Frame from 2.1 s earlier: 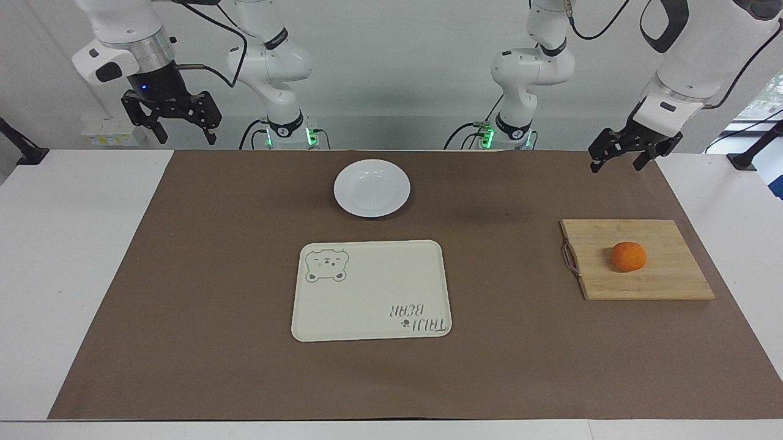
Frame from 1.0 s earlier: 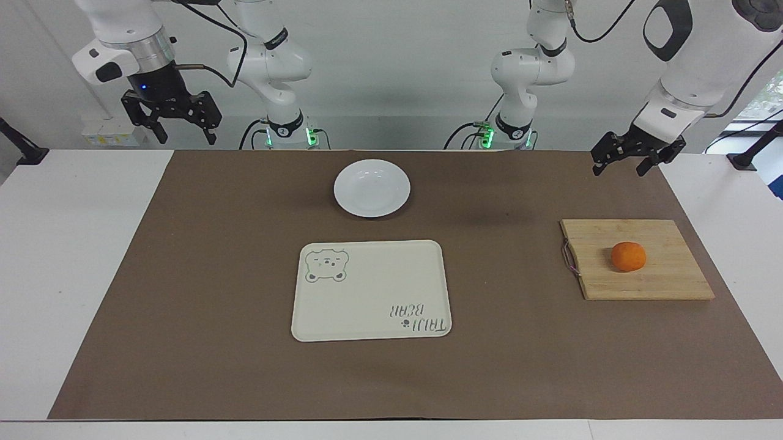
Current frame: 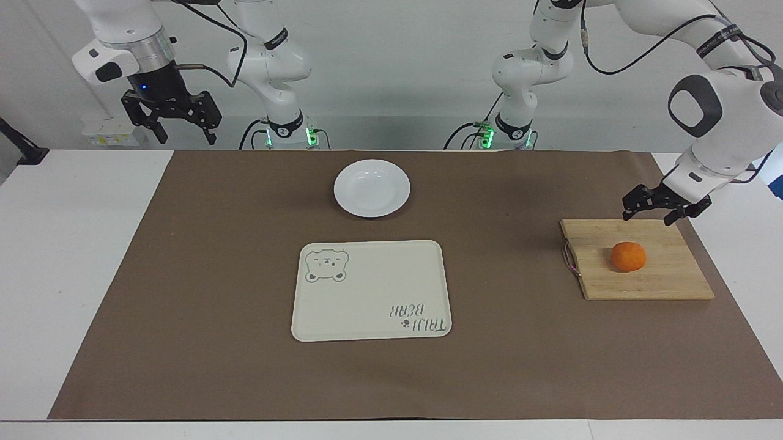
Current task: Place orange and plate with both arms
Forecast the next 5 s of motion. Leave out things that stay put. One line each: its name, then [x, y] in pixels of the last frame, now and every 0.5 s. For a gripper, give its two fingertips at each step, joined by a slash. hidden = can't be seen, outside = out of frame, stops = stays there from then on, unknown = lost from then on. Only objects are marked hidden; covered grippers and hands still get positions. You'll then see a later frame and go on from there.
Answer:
orange: [628, 257] [628, 257] [628, 257] [628, 257] [631, 251] [637, 239] [622, 210] [599, 190] [555, 173] [487, 161] [421, 171]
robot's left gripper: [629, 217]/[667, 221] [630, 239]/[666, 243] [620, 246]/[654, 250] [612, 256]/[643, 260] [614, 254]/[639, 257] [619, 240]/[646, 241] [600, 210]/[629, 210] [581, 193]/[612, 193] [537, 172]/[569, 177] [475, 156]/[505, 168] [414, 168]/[437, 182]

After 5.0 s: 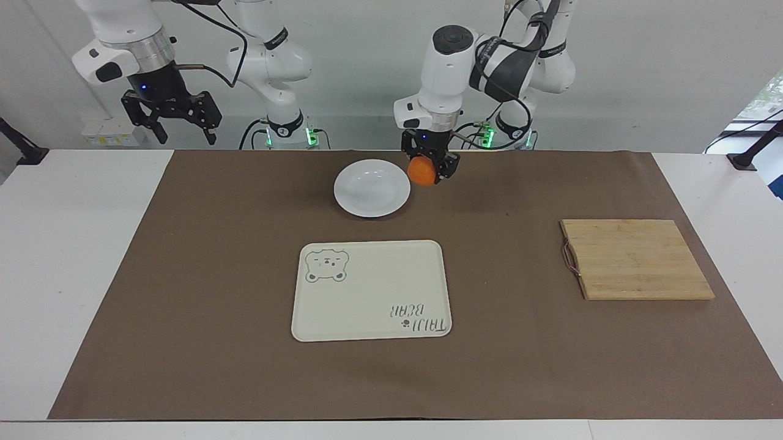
orange: [422, 171] [390, 181] [377, 192] stops
robot's left gripper: [415, 168]/[438, 182] [379, 179]/[400, 191] [365, 190]/[386, 204] [377, 178]/[403, 192] [429, 179]/[465, 188] [495, 177]/[535, 181] [554, 187]/[593, 186] [586, 184]/[625, 182] [606, 185]/[646, 184] [607, 179]/[648, 178] [603, 173]/[644, 171]
robot's right gripper: [166, 140]/[211, 141] [166, 140]/[211, 141] [166, 139]/[211, 141] [166, 139]/[211, 140] [185, 141]/[228, 136] [256, 175]/[286, 164] [294, 191]/[315, 179] [326, 198]/[343, 186] [328, 201]/[344, 188] [333, 196]/[347, 184] [343, 194]/[356, 183]

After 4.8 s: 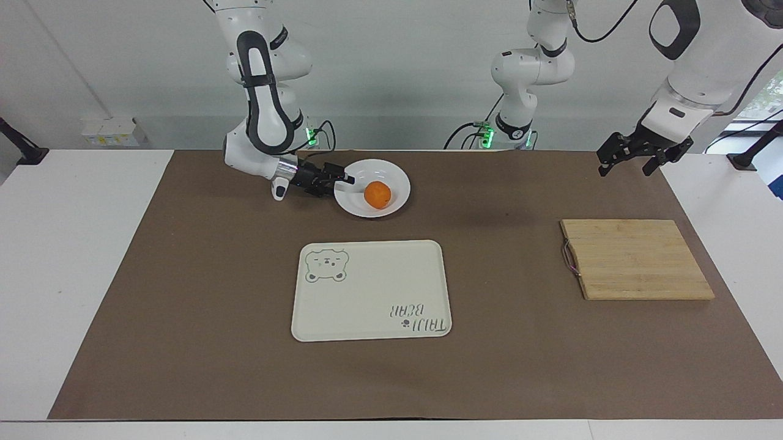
orange: [378, 196] [381, 197] [384, 197] [396, 203] [393, 227] [391, 264] [395, 282] stops
white plate: [372, 188] [374, 188] [375, 191] [382, 199] [377, 222] [374, 258] [378, 276] stops
robot's right gripper: [339, 194]/[353, 182] [348, 193]/[355, 189] [351, 198]/[352, 197] [355, 206]/[356, 205] [350, 224]/[351, 223] [345, 268]/[346, 267] [351, 279]/[352, 279] [348, 281]/[354, 278] [321, 281]/[345, 269] [271, 240]/[305, 231] [217, 187]/[254, 185]

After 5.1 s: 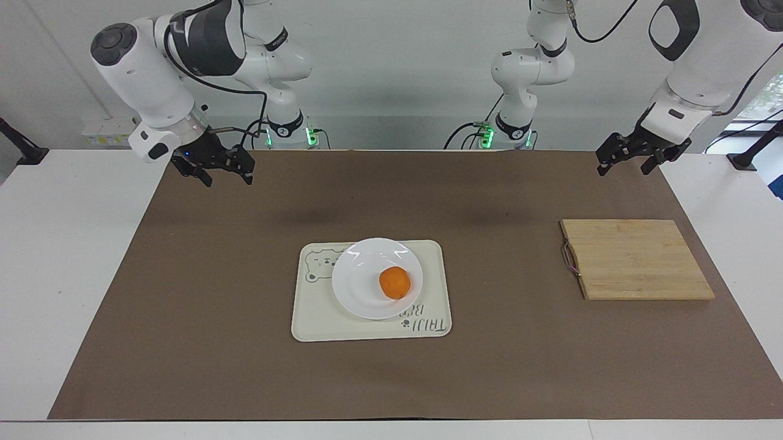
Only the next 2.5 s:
robot's right gripper: [211, 184]/[249, 182] [171, 159]/[212, 160] [156, 130]/[201, 132] [169, 136]/[212, 137] stops

